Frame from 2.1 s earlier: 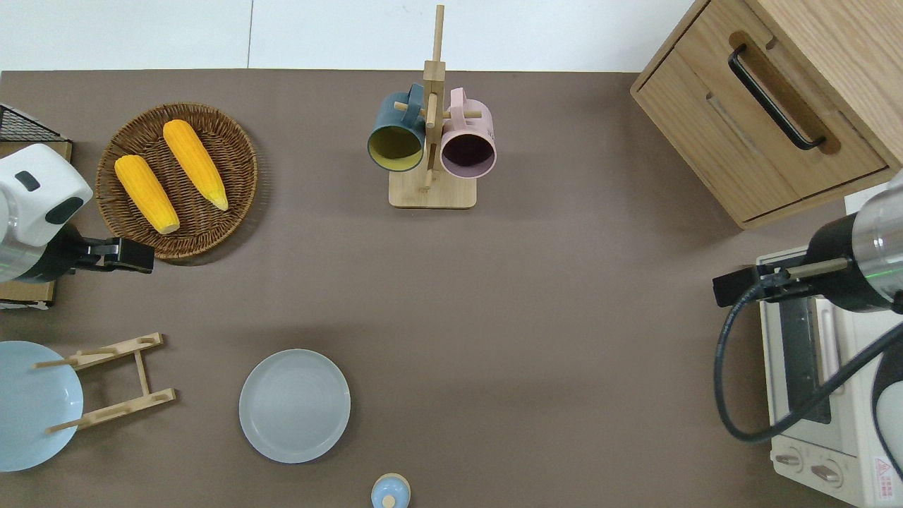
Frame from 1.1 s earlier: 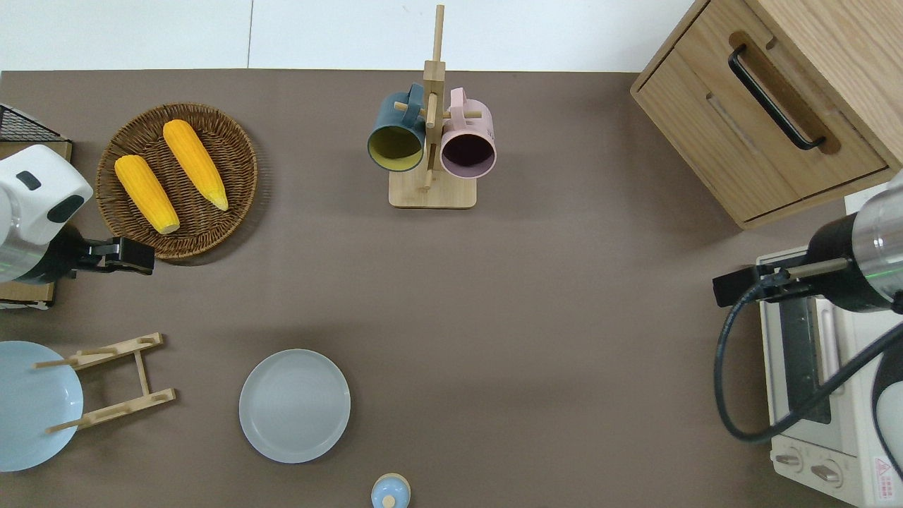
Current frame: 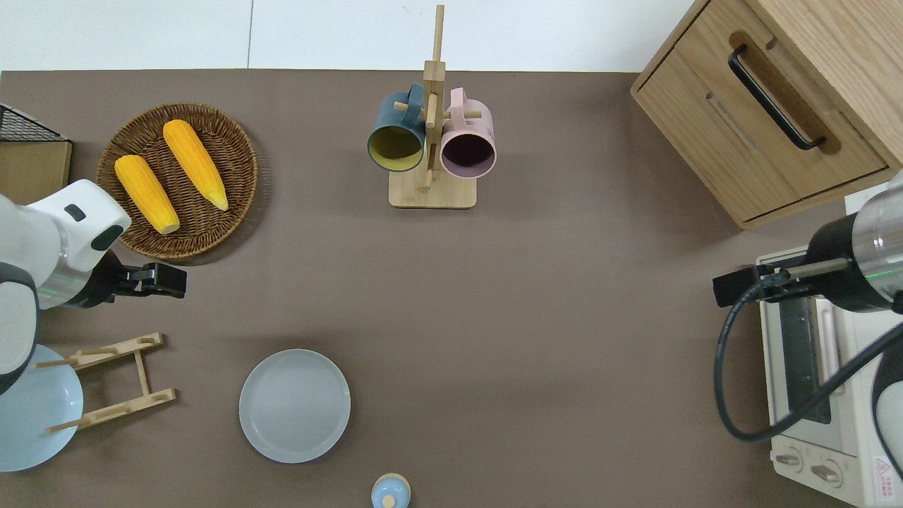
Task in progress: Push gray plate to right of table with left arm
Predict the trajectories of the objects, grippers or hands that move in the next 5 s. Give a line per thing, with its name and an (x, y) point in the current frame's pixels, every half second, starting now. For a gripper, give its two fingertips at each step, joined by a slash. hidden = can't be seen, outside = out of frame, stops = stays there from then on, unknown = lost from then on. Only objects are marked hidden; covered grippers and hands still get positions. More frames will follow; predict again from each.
gray plate: (295, 405) (295, 405) (295, 405) (295, 405) (295, 405) (295, 405) (296, 405) (301, 400) (309, 389) (315, 386) (344, 376)
robot's left gripper: (180, 291)/(115, 296) (194, 334)/(132, 339) (212, 360)/(152, 364) (243, 391)/(186, 393) (274, 395)/(220, 395) (283, 390)/(231, 390) (285, 389)/(235, 389) (268, 388)/(253, 388) (264, 388)/(257, 388) (267, 388)/(260, 388) (297, 381)/(290, 382)

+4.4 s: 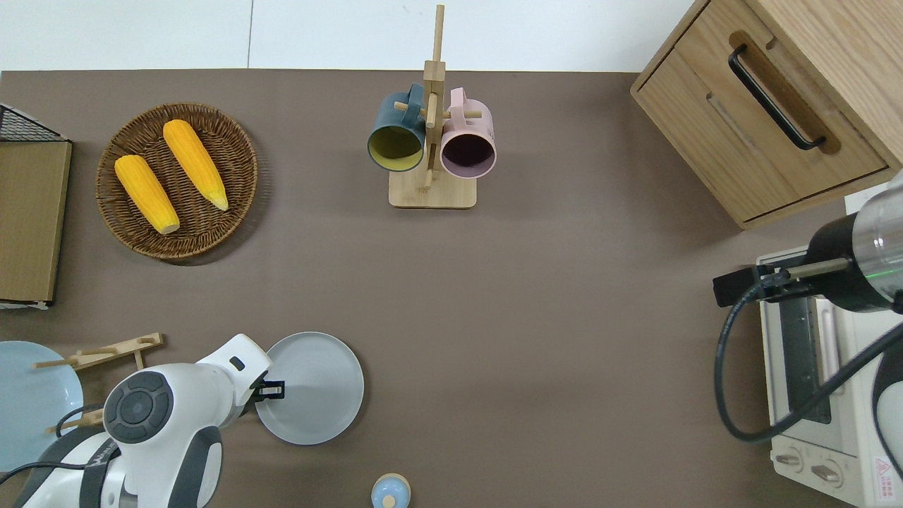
gray plate: (309, 388) (337, 377) (376, 368) (415, 358) (455, 351) (497, 346) (534, 337) (564, 333) (577, 329) stops
robot's left gripper: (265, 388)/(258, 388) (290, 383)/(284, 384) (327, 372)/(320, 373) (368, 367)/(362, 368) (408, 364)/(401, 366) (451, 361)/(445, 363) (489, 355)/(483, 357) (523, 355)/(518, 358) (536, 345)/(528, 350) (538, 305)/(491, 331) (423, 263)/(364, 282)

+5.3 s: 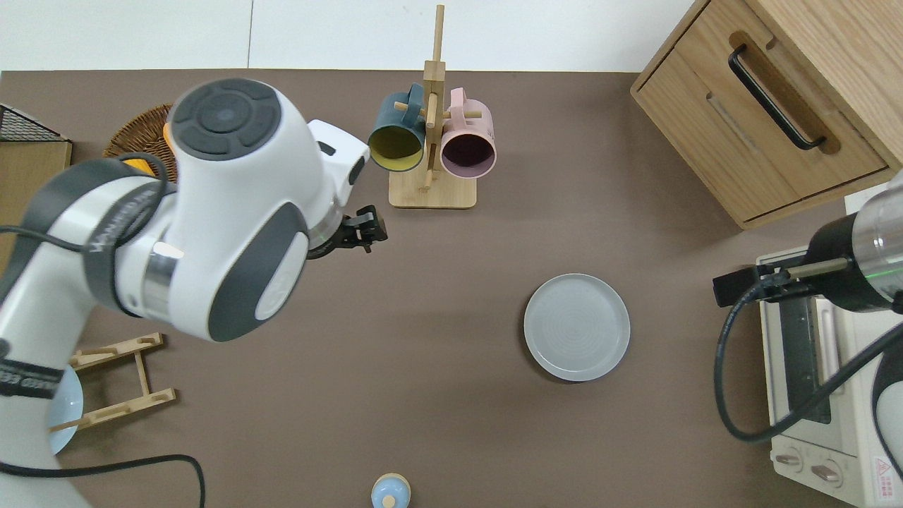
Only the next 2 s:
robot's left gripper: (361, 247)/(296, 264) (235, 241)/(162, 247) (174, 269)/(101, 272) (185, 300)/(112, 303) unknown

